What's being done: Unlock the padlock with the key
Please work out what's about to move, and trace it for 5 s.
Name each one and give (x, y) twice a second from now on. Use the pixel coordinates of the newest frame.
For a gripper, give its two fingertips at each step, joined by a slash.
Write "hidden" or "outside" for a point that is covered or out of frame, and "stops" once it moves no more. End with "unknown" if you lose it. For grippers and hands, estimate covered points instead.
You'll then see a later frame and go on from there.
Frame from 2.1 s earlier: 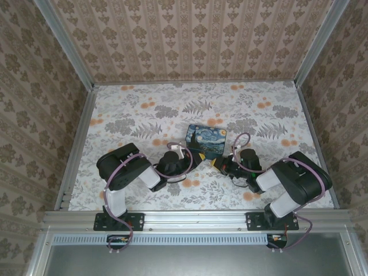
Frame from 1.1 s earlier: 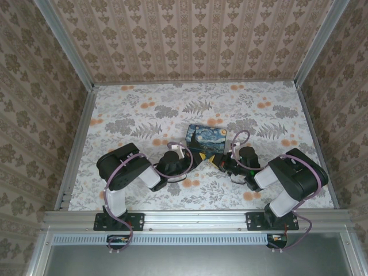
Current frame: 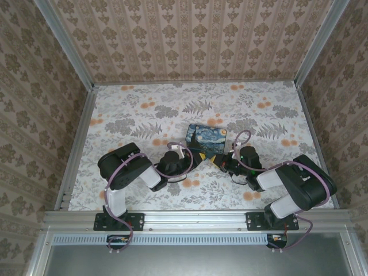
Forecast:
robot's right gripper: (211, 160)/(211, 160) (210, 160)/(211, 161) (210, 160)/(211, 161) (210, 160)/(210, 160) (210, 159)/(211, 159) (211, 157)/(211, 157) (213, 157)/(213, 157) (211, 156)/(211, 156) (211, 154)/(211, 154) (209, 153)/(209, 153) (209, 151)/(209, 151)

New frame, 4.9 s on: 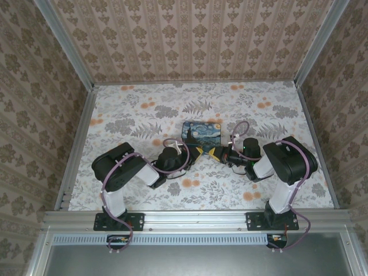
robot's right gripper: (209, 152)/(209, 152) (207, 150)/(207, 150) (205, 151)/(205, 151) (204, 149)/(204, 150) (203, 146)/(206, 153) (209, 158)/(216, 163) (210, 163)/(220, 162) (206, 164)/(214, 159) (207, 161)/(214, 156) (205, 157)/(209, 154) (205, 157)/(205, 157)

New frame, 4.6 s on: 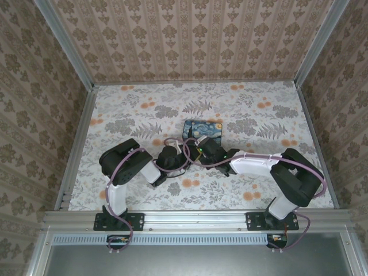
robot's right gripper: (205, 156)/(208, 154) (205, 158)/(205, 157) (203, 155)/(210, 154) (205, 161)/(211, 158) (204, 162)/(210, 157) (204, 159)/(209, 155) (204, 157)/(207, 155) (203, 156)/(204, 156) (201, 156)/(205, 156) (201, 153)/(211, 155) (203, 149)/(212, 152)

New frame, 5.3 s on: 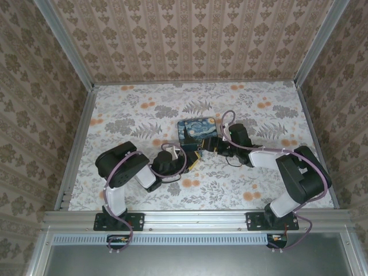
small blue padlock: (200, 153) (200, 151) (200, 150) (200, 150) (200, 150) (200, 150) (200, 150) (200, 150) (201, 150) (205, 150) (208, 149)
robot's left gripper: (196, 161)/(199, 156) (193, 157)/(197, 151) (185, 140)/(193, 134) (161, 125)/(178, 121) (159, 130)/(178, 127) (159, 130)/(178, 126) (160, 130)/(178, 127) (162, 130)/(180, 126) (163, 132)/(182, 130) (168, 137)/(188, 141) (174, 136)/(193, 142)
robot's right gripper: (203, 144)/(212, 147) (202, 138)/(211, 141) (205, 143)/(214, 146) (203, 151)/(209, 153) (202, 152)/(206, 154) (198, 152)/(203, 152) (198, 151)/(202, 152) (198, 151)/(200, 151) (201, 151)/(201, 151) (205, 151)/(206, 151) (209, 150)/(209, 150)

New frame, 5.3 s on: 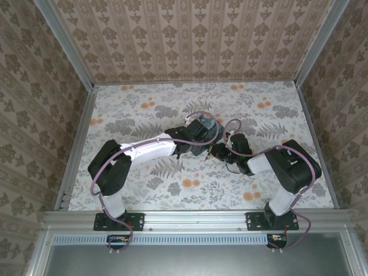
small blue padlock: (210, 148) (213, 146) (215, 144) (218, 139) (219, 135) (221, 131) (223, 131) (223, 141) (207, 160) (192, 169) (189, 169)
small silver keys on ring: (208, 156) (210, 154) (212, 151) (215, 147) (218, 143) (220, 138) (221, 136) (221, 146) (206, 166) (191, 176) (188, 176)
robot's left gripper: (177, 136)/(196, 142) (181, 136)/(199, 142) (184, 135)/(202, 141) (187, 134)/(205, 140) (189, 134)/(206, 140) (190, 134)/(207, 139) (190, 134)/(207, 139) (185, 130)/(204, 136) (175, 126)/(195, 132) (161, 123)/(182, 127) (153, 130)/(174, 133)
robot's right gripper: (211, 149)/(211, 149) (213, 147)/(214, 147) (214, 144)/(215, 144) (218, 139)/(219, 139) (219, 137)/(219, 138) (218, 136)/(219, 136) (221, 126)/(221, 127) (227, 139)/(227, 140) (208, 165)/(209, 165) (186, 174)/(187, 174) (197, 162)/(204, 166)

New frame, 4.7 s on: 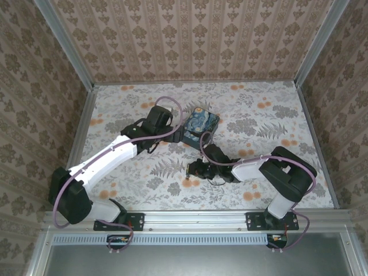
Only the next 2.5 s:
robot's left gripper: (158, 127)/(179, 131) (146, 130)/(168, 131) (125, 130)/(147, 133) (96, 134)/(118, 129) (105, 135)/(125, 132) (109, 132)/(129, 131)
robot's right gripper: (188, 170)/(190, 171) (205, 154)/(216, 160) (237, 130)/(253, 139) (256, 122)/(276, 130) (258, 125)/(278, 131) (248, 131)/(268, 132)

